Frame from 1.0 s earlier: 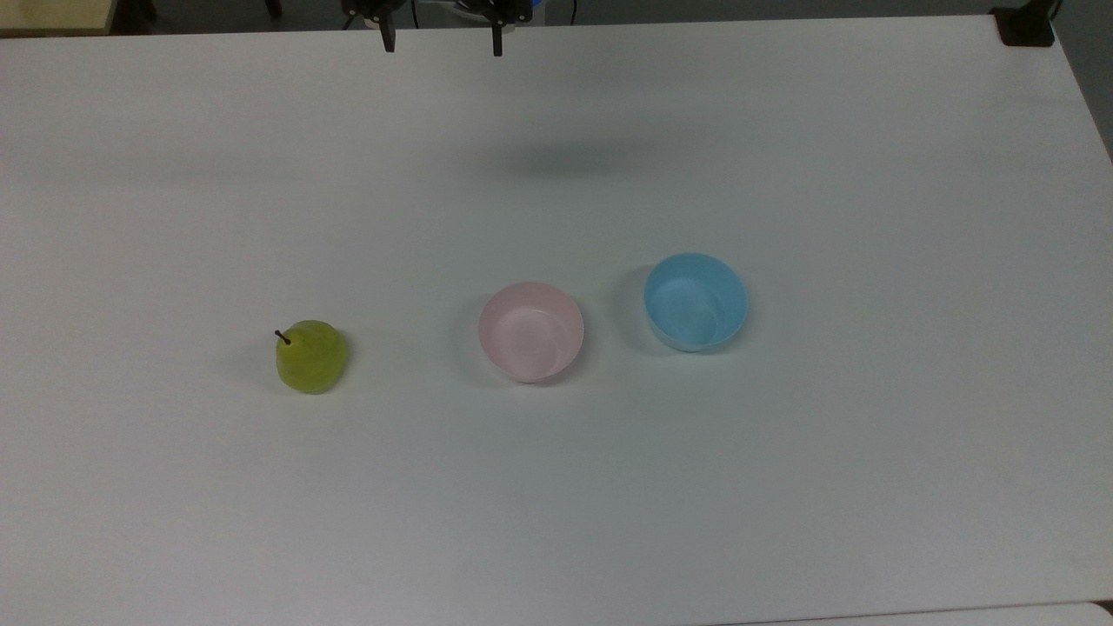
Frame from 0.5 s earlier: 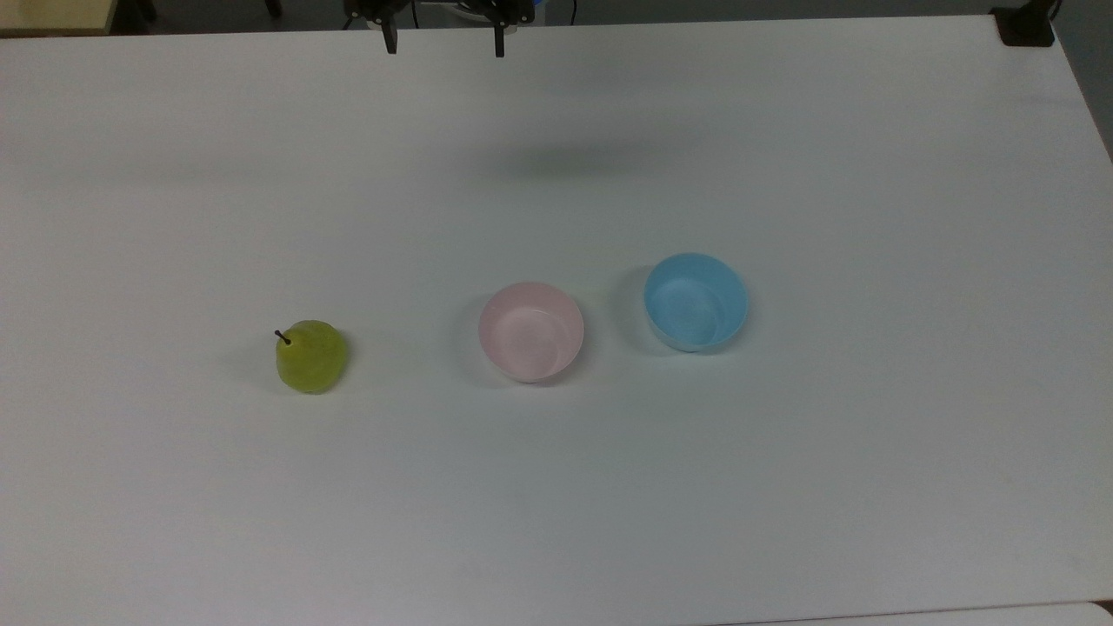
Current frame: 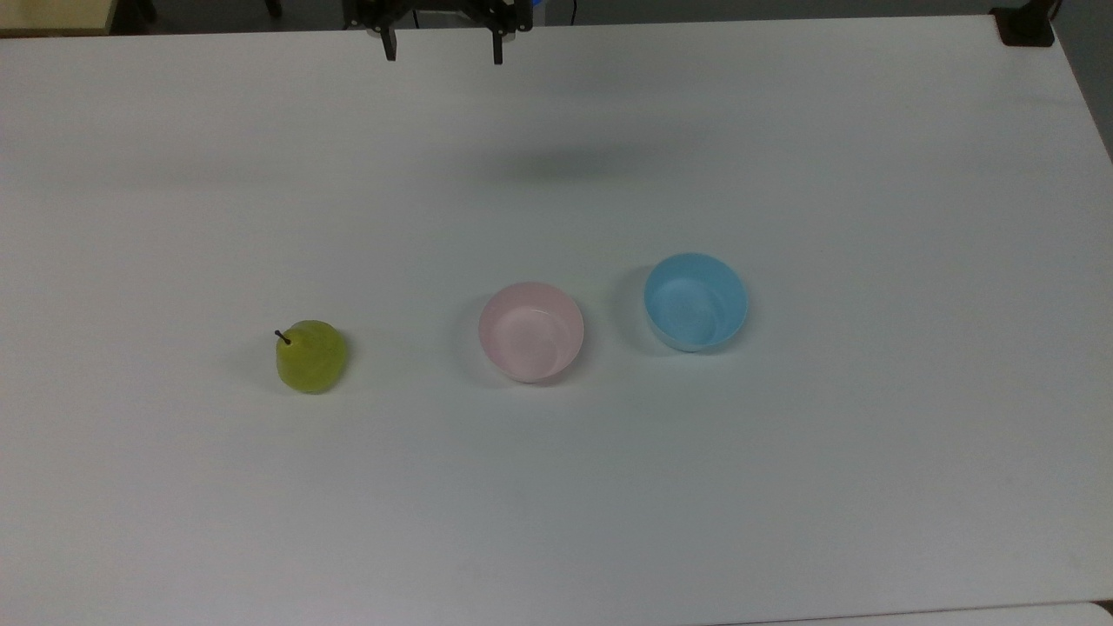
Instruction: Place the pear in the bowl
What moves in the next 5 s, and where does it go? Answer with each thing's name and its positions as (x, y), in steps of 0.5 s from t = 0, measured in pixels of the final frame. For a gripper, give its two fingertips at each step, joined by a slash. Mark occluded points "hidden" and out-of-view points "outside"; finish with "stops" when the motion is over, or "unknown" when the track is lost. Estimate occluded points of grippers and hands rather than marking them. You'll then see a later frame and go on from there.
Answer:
green pear: (311, 356) (311, 356) (311, 356) (311, 356) (310, 356) (307, 356) (317, 345) (407, 308) (520, 320) (535, 331) (527, 327)
black robot gripper: (391, 59)/(497, 64) (340, 130)/(444, 137) (278, 221)/(377, 230) (258, 296)/(351, 306) (260, 336)/(340, 345) (271, 362)/(332, 369) (281, 352)/(342, 359) (373, 315)/(435, 320) (488, 327)/(547, 332) (500, 338)/(569, 342) (482, 311)/(572, 317)

